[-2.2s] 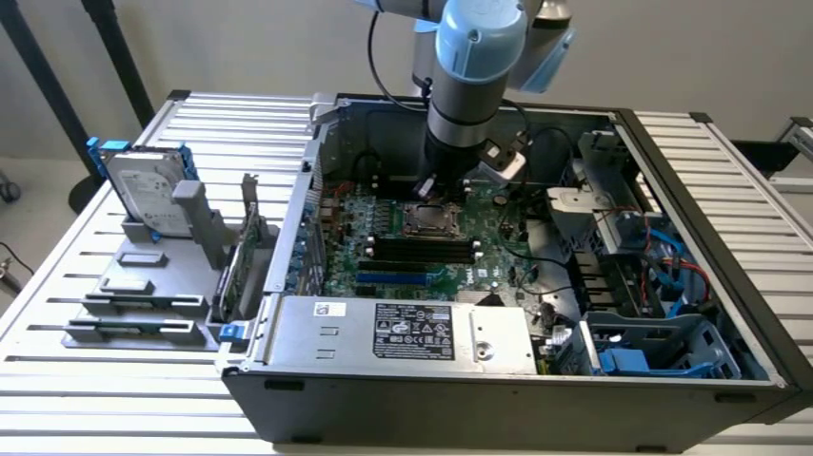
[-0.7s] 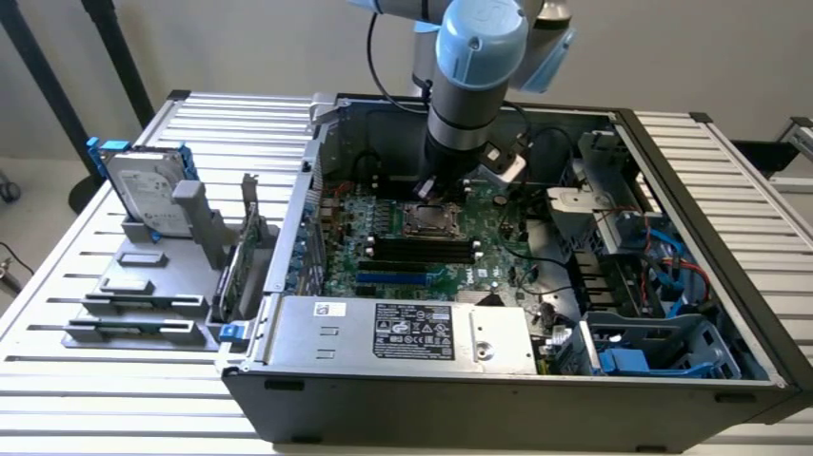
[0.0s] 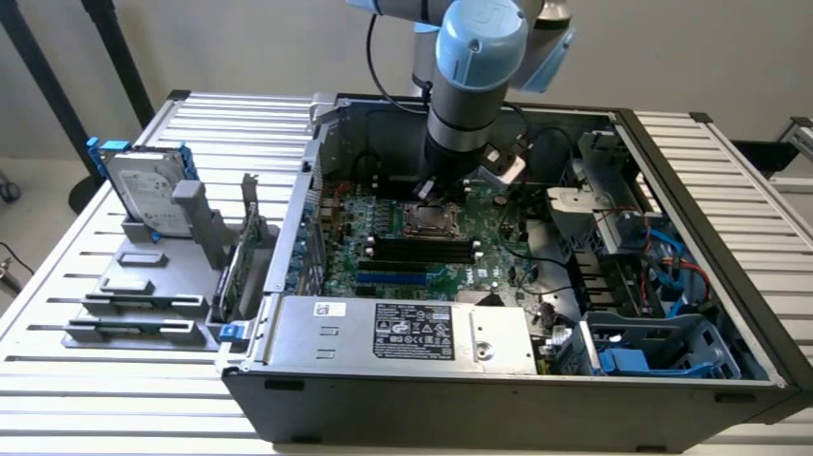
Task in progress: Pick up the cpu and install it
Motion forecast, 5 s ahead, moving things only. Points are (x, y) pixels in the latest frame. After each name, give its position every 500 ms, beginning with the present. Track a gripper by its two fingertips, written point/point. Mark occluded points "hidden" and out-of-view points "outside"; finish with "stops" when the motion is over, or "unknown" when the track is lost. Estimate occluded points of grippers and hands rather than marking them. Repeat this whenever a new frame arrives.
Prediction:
gripper: (441, 199)/(442, 198) (441, 199)/(441, 199) (441, 197)/(441, 197) (442, 192)/(442, 192) (443, 195)/(443, 195) (444, 197)/(444, 197) (440, 199)/(440, 198) (430, 202)/(430, 202) (419, 205)/(419, 205) (416, 209)/(416, 208) (413, 214)/(413, 213)

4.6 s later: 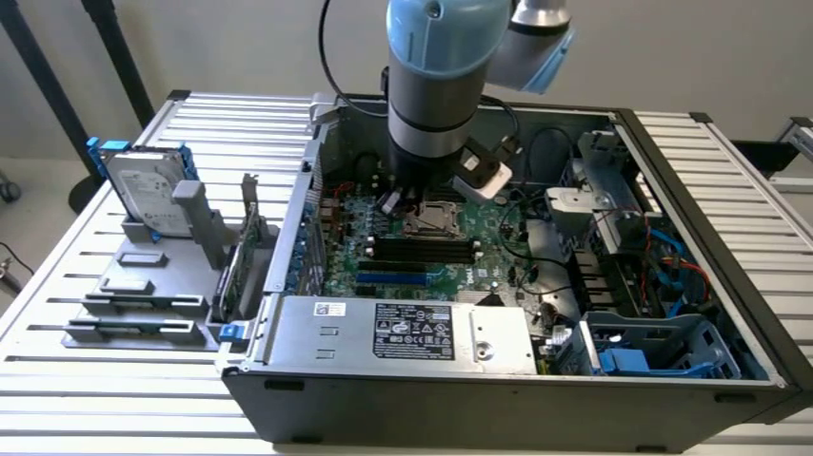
gripper: (416, 210)/(416, 209) (412, 214)/(412, 213) (408, 214)/(408, 214) (407, 215)/(408, 214) (407, 216)/(407, 216) (406, 218)/(407, 218) (402, 222)/(402, 221) stops

